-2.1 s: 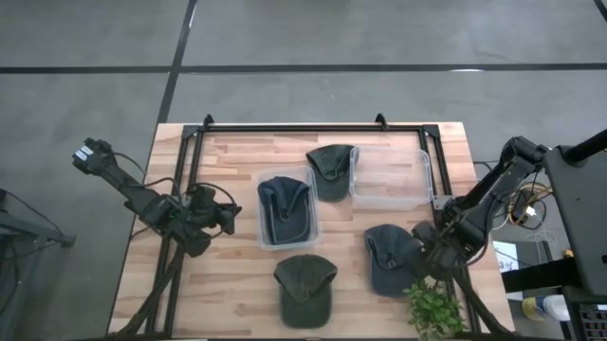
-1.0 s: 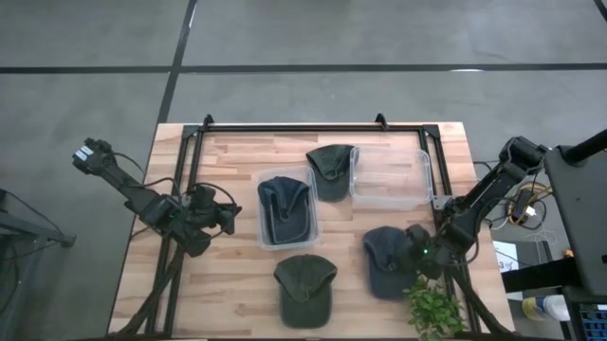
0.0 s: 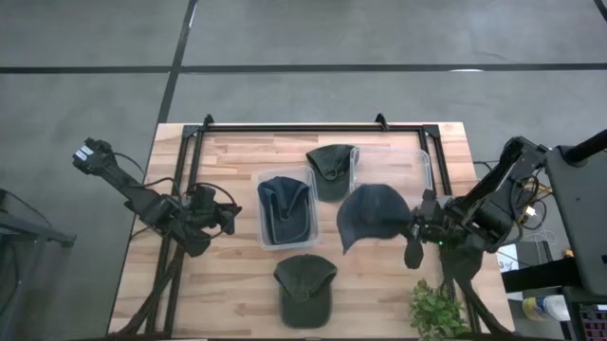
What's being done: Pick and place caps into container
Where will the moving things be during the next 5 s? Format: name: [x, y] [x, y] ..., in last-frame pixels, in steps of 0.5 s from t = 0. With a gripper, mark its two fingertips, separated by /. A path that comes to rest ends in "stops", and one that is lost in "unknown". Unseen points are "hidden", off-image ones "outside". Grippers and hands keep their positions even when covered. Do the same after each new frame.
blue cap: [373, 214] [375, 212] [377, 209] [412, 251] [473, 293] [449, 285] [360, 208] [326, 174] [303, 170] [290, 166] [290, 164]
robot's left gripper: [237, 205]/[241, 207] [237, 205]/[241, 207] [237, 205]/[241, 207] [237, 205]/[241, 207] [237, 205]/[241, 207] [237, 205]/[241, 208] [242, 204]/[247, 206] [263, 206]/[266, 212] [264, 203]/[267, 209] [265, 197]/[270, 203] [262, 190]/[268, 196]
robot's right gripper: [385, 218]/[385, 218] [387, 210]/[387, 210] [387, 212]/[388, 212] [402, 233]/[402, 233] [460, 267]/[460, 267] [431, 252]/[431, 252] [371, 207]/[371, 207] [339, 176]/[340, 176] [321, 168]/[322, 168] [310, 164]/[311, 164] [311, 164]/[311, 164]

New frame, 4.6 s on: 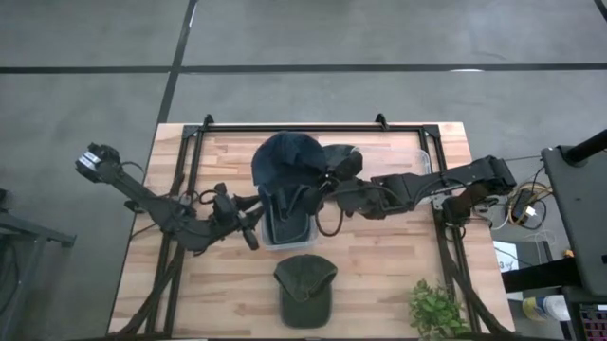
blue cap: [288, 165] [291, 163] [290, 164] [285, 166] [281, 166] [273, 160] [277, 183] [288, 207] stops
robot's left gripper: [266, 196]/[271, 202] [262, 190]/[267, 196] [262, 185]/[268, 190] [263, 177]/[269, 182] [271, 181]/[271, 182] [257, 169]/[257, 169] [277, 200]/[277, 200] [272, 228]/[272, 228] [285, 210]/[285, 210] [280, 210]/[280, 210] [277, 212]/[277, 212]
robot's right gripper: [310, 164]/[310, 164] [311, 163]/[312, 163] [310, 163]/[310, 163] [305, 169]/[305, 169] [302, 177]/[302, 176] [315, 179]/[319, 173] [350, 179]/[355, 169] [377, 176]/[381, 168] [380, 180]/[383, 172] stops

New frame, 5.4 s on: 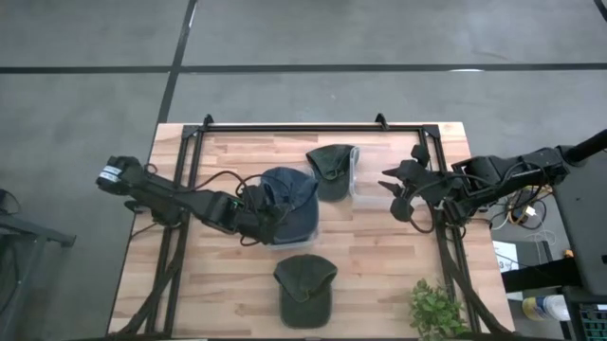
robot's left gripper: [277, 213]/[280, 212] [277, 212]/[279, 212] [274, 209]/[282, 209] [266, 194]/[274, 193] [280, 196]/[289, 198] [263, 195]/[274, 199] [269, 192]/[278, 197] [277, 194]/[286, 200] [278, 191]/[287, 196] [278, 189]/[287, 195] [269, 195]/[278, 201]

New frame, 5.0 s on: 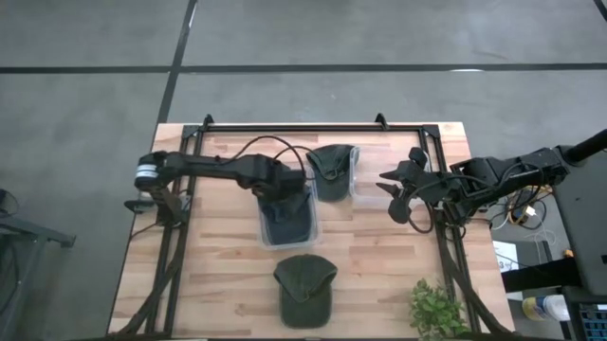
robot's left gripper: [269, 195]/[278, 201] [280, 201]/[288, 207] [282, 190]/[292, 196] [270, 165]/[280, 170] [240, 160]/[251, 164] [232, 156]/[242, 162] [228, 147]/[238, 151] [227, 146]/[238, 150] [226, 143]/[236, 148] [225, 147]/[236, 152] [225, 148]/[235, 153]
robot's right gripper: [377, 184]/[380, 177] [377, 184]/[380, 177] [377, 184]/[380, 177] [371, 189]/[373, 181] [351, 177]/[353, 169] [347, 121]/[350, 115] [357, 116]/[359, 113] [353, 132]/[358, 128] [348, 134]/[356, 132] [342, 132]/[348, 128] [346, 157]/[353, 148]

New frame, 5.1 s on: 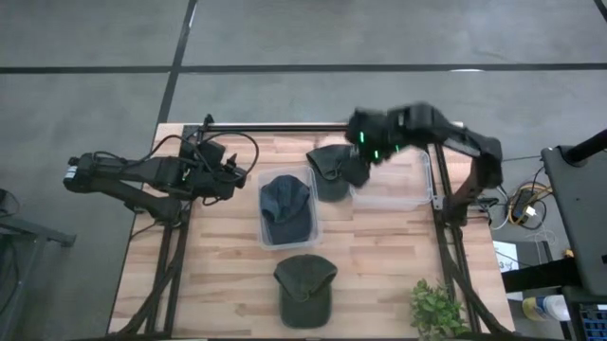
blue cap: [286, 209] [286, 209] [286, 209] [285, 208] [283, 204] [280, 200] stops
clear plastic container: [287, 208] [287, 208] [287, 208] [287, 207] [285, 203] [282, 199] stops
clear plastic container: [391, 177] [391, 177] [391, 177] [391, 177] [391, 177] [391, 177] [392, 177] [396, 175] [400, 174] [404, 172] [405, 171]
robot's left gripper: [225, 148]/[235, 153] [227, 153]/[237, 159] [229, 157]/[239, 163] [227, 152]/[237, 159] [218, 147]/[227, 155] stops
robot's right gripper: [350, 167]/[357, 158] [352, 232]/[358, 220] [342, 250]/[352, 243] [328, 229]/[337, 230] [320, 223]/[329, 227] [324, 216]/[333, 219] [336, 208]/[345, 210] [336, 197]/[345, 200] [350, 193]/[359, 196] [343, 194]/[350, 198] [343, 198]/[350, 202]

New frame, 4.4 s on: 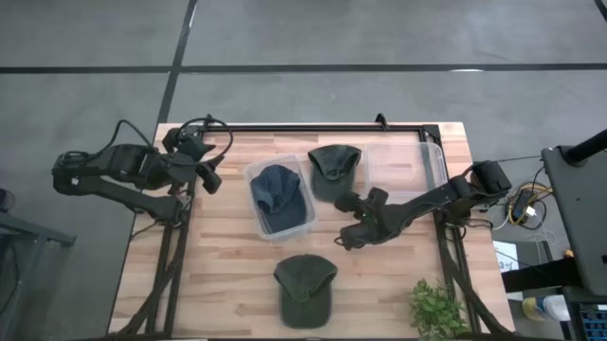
dark green cap: [334, 171] [334, 171] [334, 171] [334, 171] [335, 172] [331, 151] [333, 116] [360, 109] [393, 111] [416, 116] [399, 134]
robot's left gripper: [215, 147]/[223, 156] [215, 148]/[223, 157] [215, 148]/[223, 157] [216, 148]/[224, 157] [215, 148]/[223, 157] [215, 148]/[223, 157] [215, 148]/[223, 157] [217, 151]/[225, 160] [221, 151]/[229, 159] [233, 153]/[241, 161] [245, 163]/[252, 171]
robot's right gripper: [345, 193]/[352, 196] [343, 198]/[350, 202] [343, 190]/[350, 195] [341, 187]/[348, 192] [335, 194]/[337, 196] [333, 179]/[333, 179] [342, 144]/[342, 144] [399, 127]/[399, 127] [448, 131]/[448, 131] [444, 140]/[444, 140] [430, 149]/[430, 149]

